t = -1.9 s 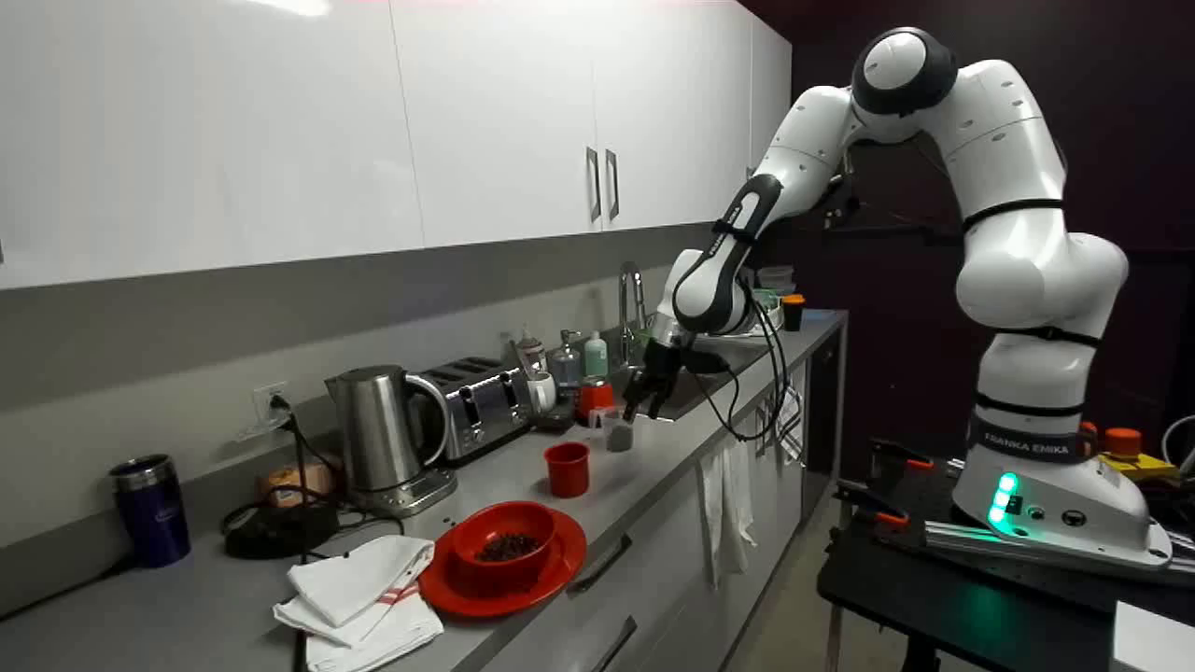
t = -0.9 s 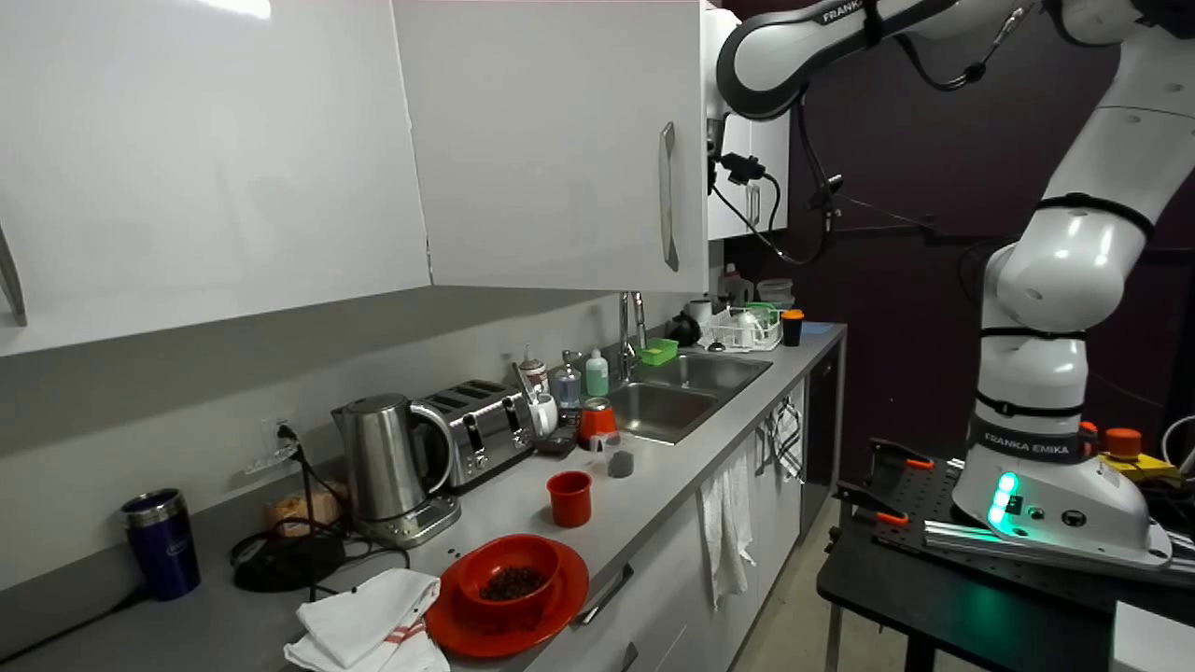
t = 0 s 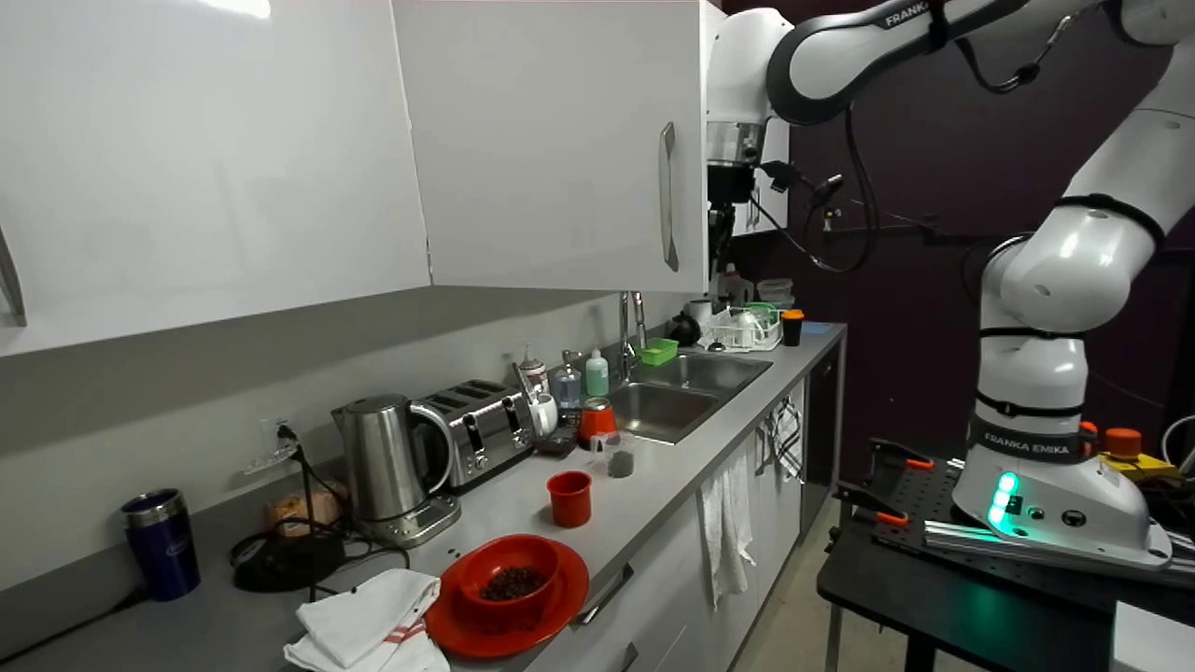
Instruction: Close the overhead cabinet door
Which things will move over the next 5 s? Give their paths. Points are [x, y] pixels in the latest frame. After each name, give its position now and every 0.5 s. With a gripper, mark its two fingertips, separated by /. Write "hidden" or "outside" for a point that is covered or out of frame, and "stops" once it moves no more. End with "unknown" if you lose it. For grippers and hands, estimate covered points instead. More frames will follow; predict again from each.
gripper: [710, 272]/[700, 283] [740, 271]/[737, 285] [752, 252]/[760, 270] [745, 216]/[763, 235] [743, 204]/[775, 238] [745, 195]/[784, 245] [735, 189]/[775, 248] [693, 182]/[731, 243] [665, 176]/[702, 236] [662, 158]/[690, 217] [671, 144]/[688, 200]

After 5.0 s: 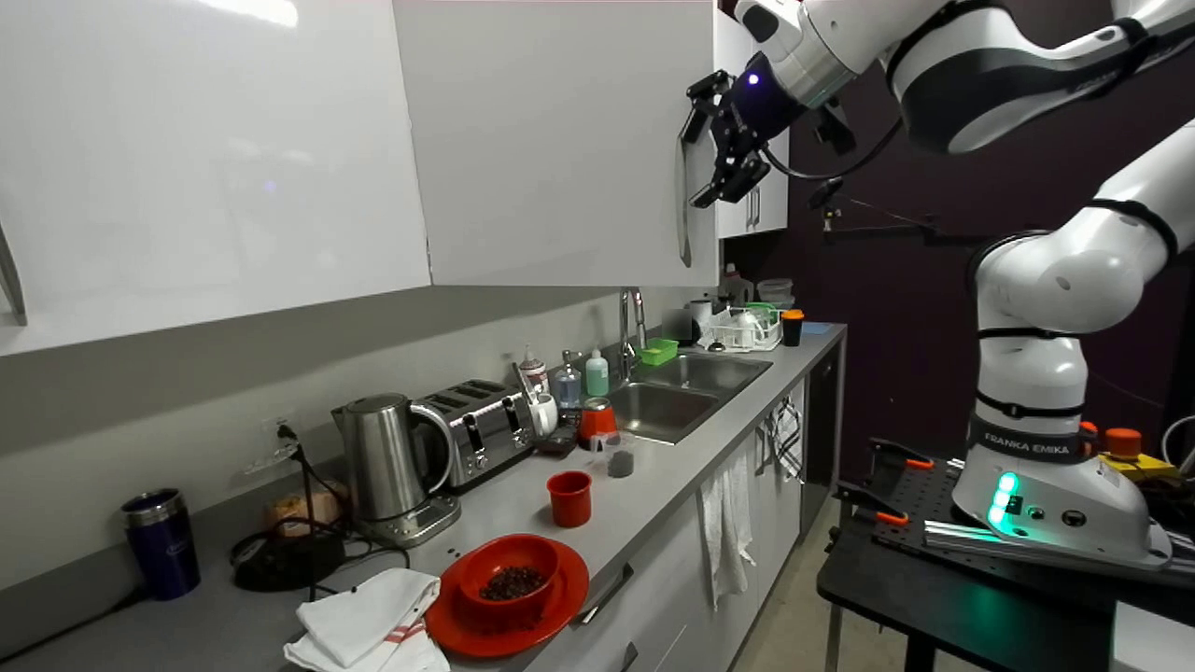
gripper: [671, 144]/[688, 200] [687, 125]/[693, 176] [707, 121]/[703, 165] [726, 134]/[715, 164] [739, 155]/[725, 174] [731, 164]/[717, 180] [739, 131]/[723, 143] [725, 124]/[711, 140] [710, 136]/[697, 158] [704, 158]/[690, 182] [702, 169]/[687, 191]

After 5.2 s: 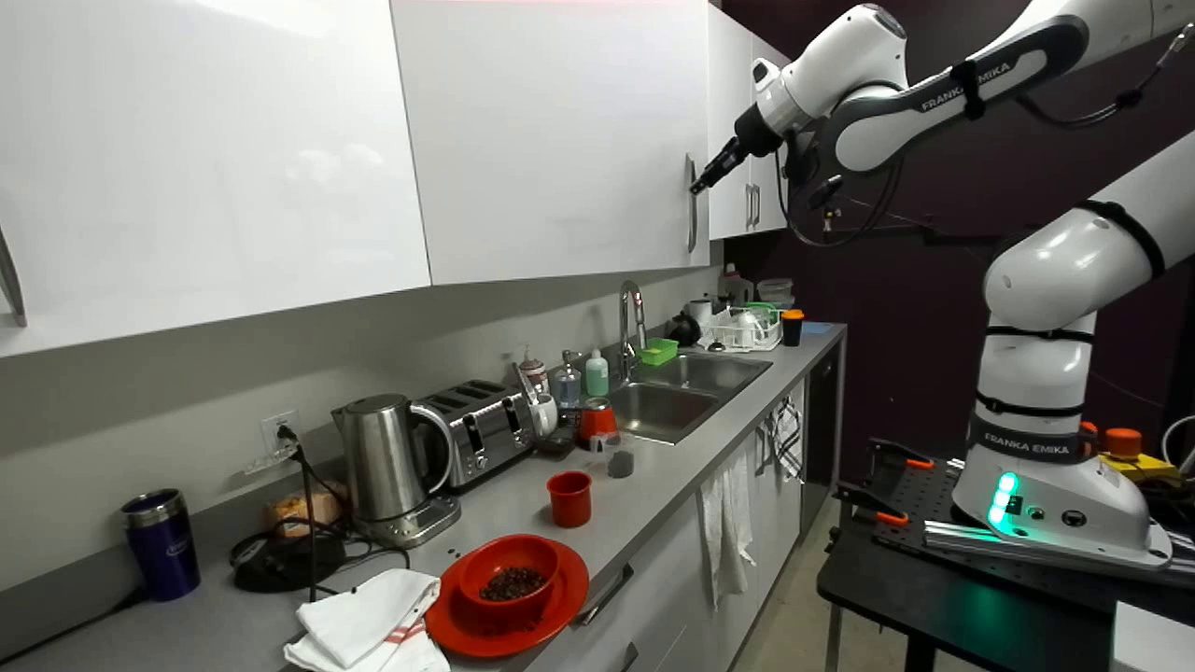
gripper: [705, 170]/[689, 191] [713, 183]/[696, 199] [705, 180]/[689, 197] [693, 167]/[678, 187] [684, 181]/[667, 200] [669, 198]/[649, 213] [661, 205]/[639, 216] [672, 217]/[648, 224] [657, 220]/[634, 225] [657, 189]/[634, 193] [662, 171]/[637, 173]

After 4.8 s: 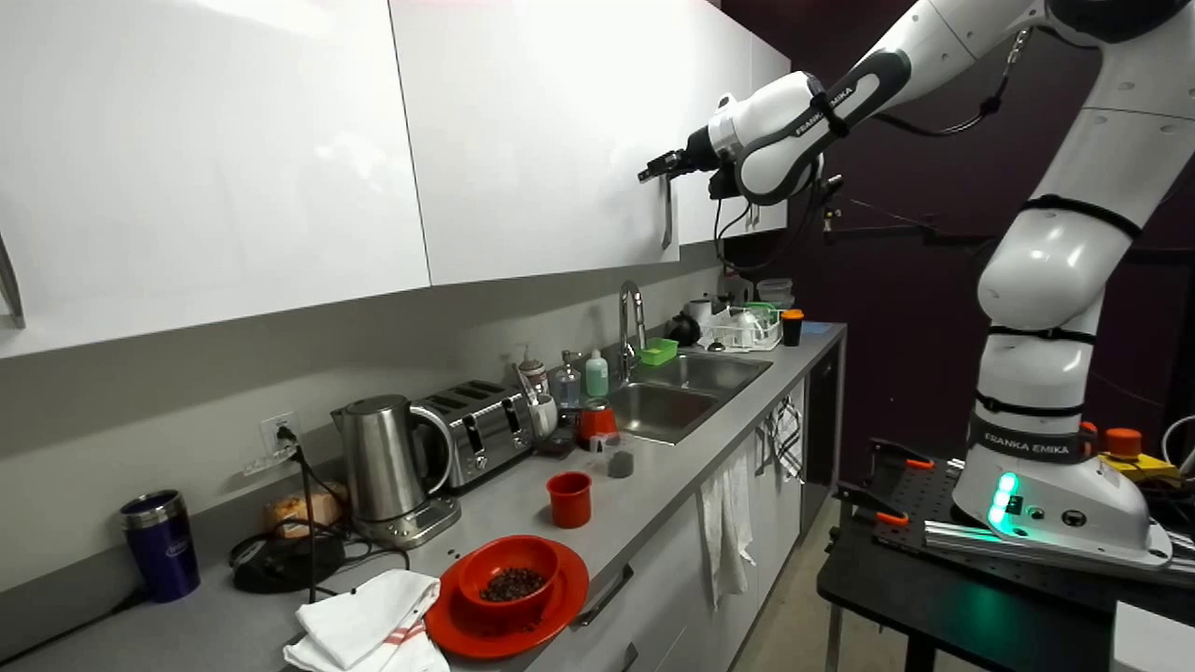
white cabinet door with metal handle: [541, 133] [541, 133] [535, 133] [528, 133] [520, 133] [509, 133] stops
gripper: [661, 175]/[637, 178] [662, 167]/[637, 169] [662, 168]/[638, 170] [647, 169]/[622, 172] [624, 172]/[599, 175] [601, 175]/[577, 177] [590, 171]/[566, 171] [583, 160]/[560, 159] stops

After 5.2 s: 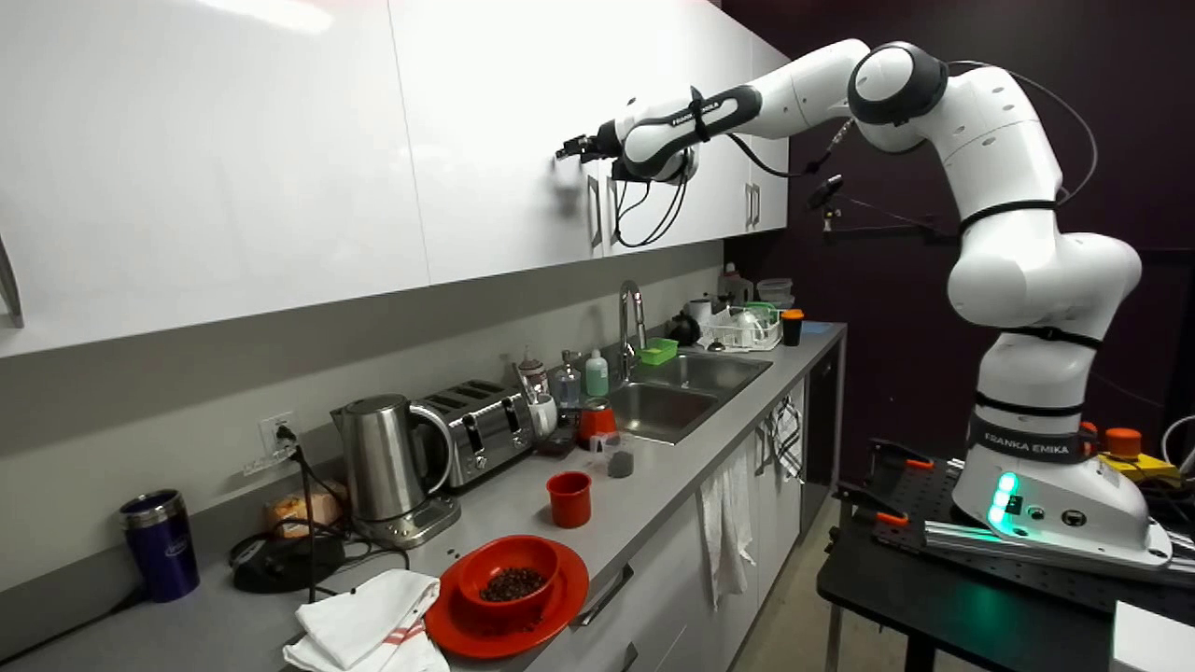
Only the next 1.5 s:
gripper: [580, 158]/[557, 156] [589, 167]/[566, 165] [611, 195]/[590, 196] [632, 238]/[612, 242]

